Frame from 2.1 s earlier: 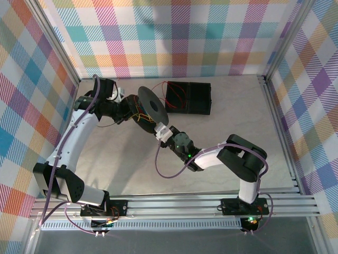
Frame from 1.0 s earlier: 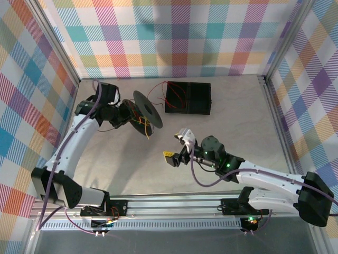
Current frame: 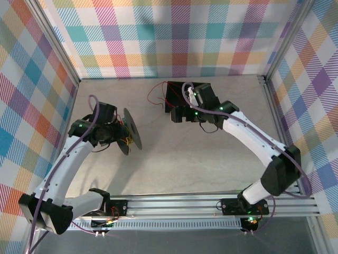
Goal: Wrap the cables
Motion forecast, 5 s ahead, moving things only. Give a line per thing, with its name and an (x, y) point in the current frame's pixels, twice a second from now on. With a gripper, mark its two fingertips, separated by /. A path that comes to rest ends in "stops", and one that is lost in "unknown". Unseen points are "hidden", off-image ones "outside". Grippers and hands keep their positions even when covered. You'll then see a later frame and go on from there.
dark gray cable spool: (129, 131) (143, 128) (153, 130) (152, 134) (149, 137) (149, 136) (147, 136) (149, 134) (168, 125) (169, 123) (170, 121)
red cable: (168, 95) (168, 95) (168, 95) (165, 96) (162, 96) (162, 95) (166, 91) (184, 82) (211, 102) (212, 105) (209, 108)
black two-compartment bin: (188, 98) (188, 98) (188, 98) (186, 97) (183, 95) stops
yellow cable: (127, 140) (141, 138) (151, 141) (151, 145) (148, 147) (148, 147) (146, 146) (147, 144) (166, 135) (169, 131) (170, 128)
robot's left gripper: (120, 131)/(121, 131) (138, 128)/(139, 128) (143, 130)/(144, 130) (143, 136)/(144, 136) (142, 138)/(143, 138) (142, 137)/(143, 137) (139, 136)/(140, 136) (141, 134)/(142, 134) (161, 125)/(162, 125) (167, 122)/(167, 122) (166, 120)/(168, 120)
robot's right gripper: (174, 115)/(192, 113) (176, 102)/(191, 102) (165, 83)/(175, 83) (161, 89)/(170, 90) (159, 89)/(163, 89) (160, 87)/(161, 87) (165, 80)/(166, 80) (187, 66)/(187, 66) (214, 90)/(214, 90) (215, 94)/(215, 94) (215, 97)/(215, 97)

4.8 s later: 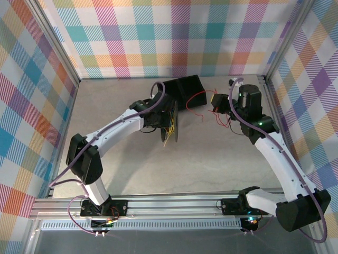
red cable: (212, 107) (206, 111) (200, 114) (194, 116) (189, 115) (184, 115) (182, 115) stops
robot's left gripper: (166, 120)/(167, 120) (166, 119)/(171, 120) (164, 116)/(171, 117) (157, 112)/(169, 111) (155, 111)/(172, 110) (157, 113)/(172, 113) (157, 110)/(172, 109) (158, 109)/(174, 108) (157, 111)/(171, 109) (161, 110)/(168, 109) (163, 110)/(164, 110)
robot's right gripper: (215, 96)/(216, 96) (213, 98)/(213, 98) (206, 104)/(207, 104) (203, 103)/(203, 103) (193, 102)/(194, 103) (189, 102)/(189, 102) (188, 103)/(188, 104) stops

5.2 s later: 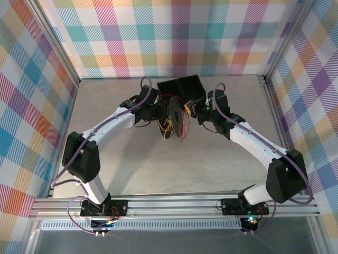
dark gray cable spool: (170, 118) (165, 114) (160, 111) (157, 110) (154, 112) (151, 106) (155, 94) (162, 92) stops
red cable: (181, 113) (191, 109) (201, 104) (205, 105) (205, 109) (184, 127) (185, 122) (192, 130) (189, 132) (191, 135) (190, 131)
yellow cable: (167, 126) (159, 124) (152, 122) (147, 122) (144, 124) (142, 119) (144, 109) stops
robot's left gripper: (163, 110)/(164, 110) (160, 110)/(161, 110) (149, 105)/(150, 105) (142, 103)/(142, 103) (141, 108)/(142, 108) (138, 100)/(139, 100) (143, 88)/(144, 88) (149, 86)/(150, 86) stops
robot's right gripper: (188, 104)/(188, 105) (217, 89)/(217, 89) (244, 95)/(244, 95) (258, 104)/(258, 104) (254, 110)/(254, 110) (232, 101)/(245, 109) (201, 108)/(211, 103) (186, 112)/(192, 109) (179, 109)/(183, 106) stops

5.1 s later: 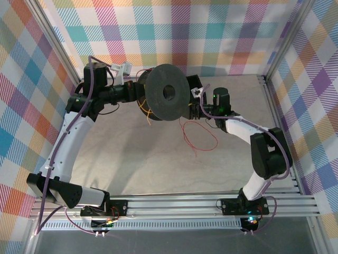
dark gray cable spool: (163, 93) (164, 93) (160, 93) (156, 94) (152, 95) (147, 94) (142, 93) (137, 91) (135, 91) (137, 91) (140, 95)
red cable: (190, 130) (195, 133) (195, 133) (195, 133) (192, 134) (178, 138) (164, 143) (161, 144) (161, 145) (165, 142) (170, 144)
yellow cable: (146, 108) (147, 108) (146, 108) (145, 108) (144, 108) (141, 105) (138, 101) (135, 98) (133, 97) (134, 98) (136, 102)
robot's left gripper: (149, 87)/(150, 87) (150, 87)/(151, 87) (156, 95)/(157, 95) (151, 92)/(152, 92) (137, 90)/(138, 90) (126, 81)/(127, 81) (128, 86)/(129, 85) (121, 82)/(122, 82) (120, 82)/(121, 82) (122, 83)/(122, 83) (125, 86)/(126, 86)
robot's right gripper: (177, 110)/(180, 108) (178, 106)/(178, 106) (209, 84)/(210, 84) (203, 101)/(203, 101) (180, 118)/(181, 118) (158, 127)/(159, 126) (153, 128)/(154, 127) (154, 140)/(155, 139) (154, 143)/(156, 142) (160, 145)/(166, 142) (164, 139)/(171, 135)

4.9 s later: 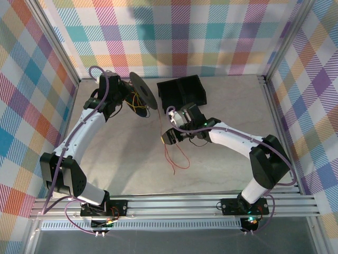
dark gray cable spool: (140, 95) (140, 97) (139, 98) (139, 99) (139, 99) (143, 104) (147, 109) (165, 111) (180, 113) (186, 118) (188, 124)
red cable: (169, 144) (173, 146) (174, 147) (173, 146) (173, 146) (162, 122) (149, 92) (170, 68) (188, 49) (178, 55) (189, 68)
yellow cable: (136, 102) (136, 104) (135, 104) (136, 105) (136, 105) (140, 108) (144, 112) (162, 115) (178, 116) (187, 120) (187, 125)
robot's left gripper: (125, 85)/(126, 85) (126, 88)/(127, 88) (125, 88)/(126, 88) (125, 89)/(126, 88) (126, 90)/(127, 89) (124, 91)/(125, 91) (136, 96)/(137, 96) (157, 95)/(158, 95) (174, 102)/(176, 103) (182, 109)/(183, 109) (187, 116)/(189, 116)
robot's right gripper: (163, 138)/(170, 134) (172, 143)/(181, 138) (191, 154)/(202, 151) (191, 164)/(199, 162) (187, 163)/(188, 163) (176, 146)/(176, 146) (157, 108)/(157, 108) (183, 58)/(183, 59) (195, 36)/(195, 37) (179, 45)/(180, 45) (190, 55)/(190, 55)

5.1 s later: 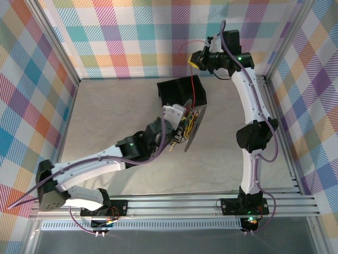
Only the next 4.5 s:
dark gray cable spool: (189, 125) (170, 120) (161, 102) (158, 90) (156, 91) (146, 82) (147, 88) (152, 89) (158, 96) (157, 99)
red cable: (192, 71) (183, 87) (174, 88) (167, 91) (158, 86) (151, 59) (167, 81) (181, 88) (194, 100) (193, 102)
yellow cable: (187, 126) (166, 126) (157, 110) (156, 98) (154, 98) (144, 92) (142, 99) (138, 98) (142, 102) (139, 105)
robot's left gripper: (185, 115)/(186, 116) (161, 114)/(162, 114) (149, 84)/(150, 84) (145, 76)/(146, 76) (143, 80)/(145, 79) (132, 71)/(133, 71) (133, 76)/(134, 75) (137, 75)/(138, 75) (145, 83)/(145, 82) (144, 87)/(144, 87)
robot's right gripper: (191, 60)/(191, 61) (193, 81)/(193, 82) (180, 102)/(181, 102) (168, 112)/(168, 113) (170, 117)/(174, 120) (175, 131)/(186, 127) (176, 145)/(186, 134) (177, 135)/(186, 122) (179, 124)/(188, 114) (190, 122)/(199, 113)

